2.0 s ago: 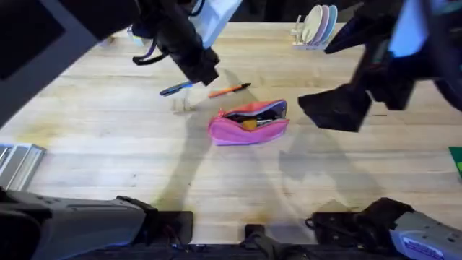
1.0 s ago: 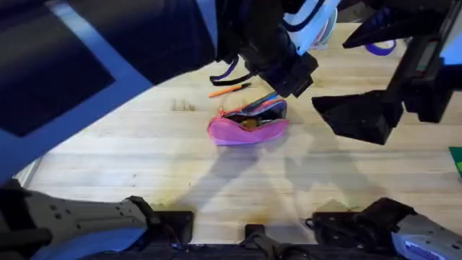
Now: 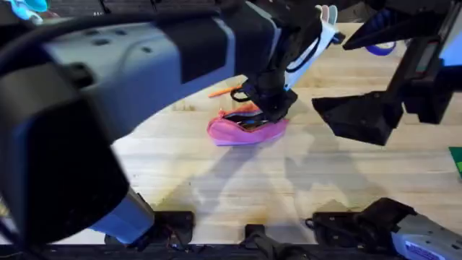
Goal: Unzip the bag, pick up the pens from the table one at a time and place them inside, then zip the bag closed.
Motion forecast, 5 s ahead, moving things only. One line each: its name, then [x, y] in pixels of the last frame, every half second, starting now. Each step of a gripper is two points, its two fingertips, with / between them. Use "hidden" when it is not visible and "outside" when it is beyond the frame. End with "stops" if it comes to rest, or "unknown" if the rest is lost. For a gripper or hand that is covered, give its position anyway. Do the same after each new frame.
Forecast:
orange pen: [230, 90] [230, 90] [230, 90] [230, 90] [230, 90] [230, 90] [230, 90] [230, 90] [230, 90] [230, 91] [232, 81]
robot's left gripper: [271, 114]/[271, 114] [259, 106]/[283, 128] [260, 99]/[284, 122] [234, 64]/[262, 85] [224, 38]/[252, 59] [222, 44]/[249, 64] [225, 63]/[248, 82] [226, 76]/[246, 94] [233, 84]/[246, 94] [240, 89]/[240, 89] [239, 84]/[239, 84]

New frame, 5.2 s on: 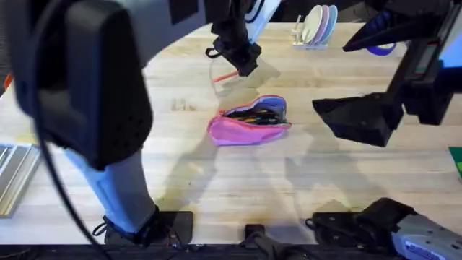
orange pen: [234, 74] [234, 71] [237, 77] [266, 95] [270, 118] [264, 125] stops
robot's left gripper: [245, 70]/[245, 70] [248, 67]/[249, 67] [248, 73]/[248, 73] [281, 91]/[281, 91] [281, 114]/[281, 114] [260, 125]/[261, 126] [251, 109]/[270, 136] [228, 89]/[254, 113] [203, 87]/[231, 107] [200, 87]/[225, 111] [174, 89]/[180, 123]
robot's right gripper: [313, 98]/[343, 47] [314, 102]/[343, 51] [318, 102]/[349, 50] [337, 107]/[373, 46] [337, 111]/[373, 51] stops

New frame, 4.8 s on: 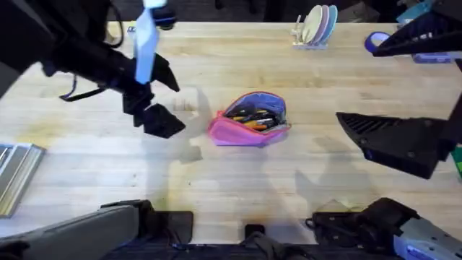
robot's left gripper: [183, 90]/[192, 122] [175, 98]/[178, 133] stops
robot's right gripper: [337, 111]/[373, 51] [337, 105]/[374, 45] [311, 109]/[337, 54] [259, 118]/[277, 73] [224, 139]/[241, 99] [184, 103]/[215, 85] [191, 105]/[222, 92] [195, 101]/[227, 88] [200, 107]/[229, 90] [202, 113]/[229, 96] [211, 116]/[228, 106]

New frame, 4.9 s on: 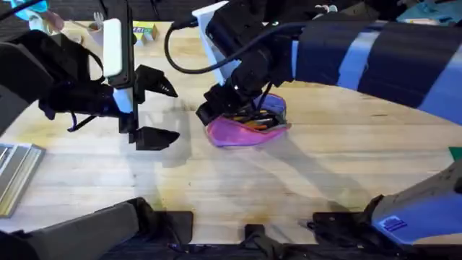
robot's left gripper: [177, 96]/[181, 131] [177, 96]/[181, 131] [177, 96]/[181, 131] [177, 96]/[181, 131] [177, 96]/[181, 131] [183, 102]/[187, 137] [186, 103]/[190, 135] [206, 105]/[206, 134] [219, 98]/[218, 129] [223, 116]/[223, 116] [223, 116]/[223, 116]
robot's right gripper: [209, 116]/[229, 104] [215, 113]/[219, 110] [217, 111]/[217, 111] [216, 105]/[216, 105] [215, 104]/[215, 104] [215, 104]/[215, 104] [215, 104]/[215, 104] [215, 104]/[215, 104] [215, 104]/[215, 104] [215, 103]/[215, 103] [233, 100]/[233, 100]

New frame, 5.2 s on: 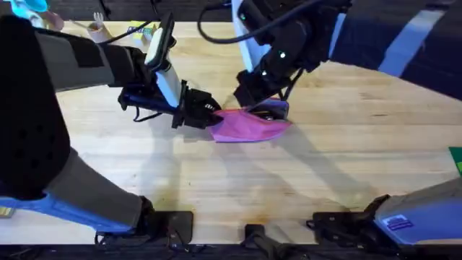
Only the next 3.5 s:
robot's left gripper: [224, 116]/[224, 116] [225, 115]/[225, 115] [225, 114]/[225, 115] [226, 115]/[226, 115] [224, 116]/[224, 116] [225, 106]/[225, 125] [225, 100]/[224, 130] [206, 84]/[212, 119]
robot's right gripper: [246, 100]/[247, 100] [273, 90]/[273, 90] [294, 81]/[294, 81] [298, 91]/[298, 91] [286, 78]/[319, 73] [292, 89]/[327, 80] [293, 92]/[329, 83] [306, 94]/[344, 81]

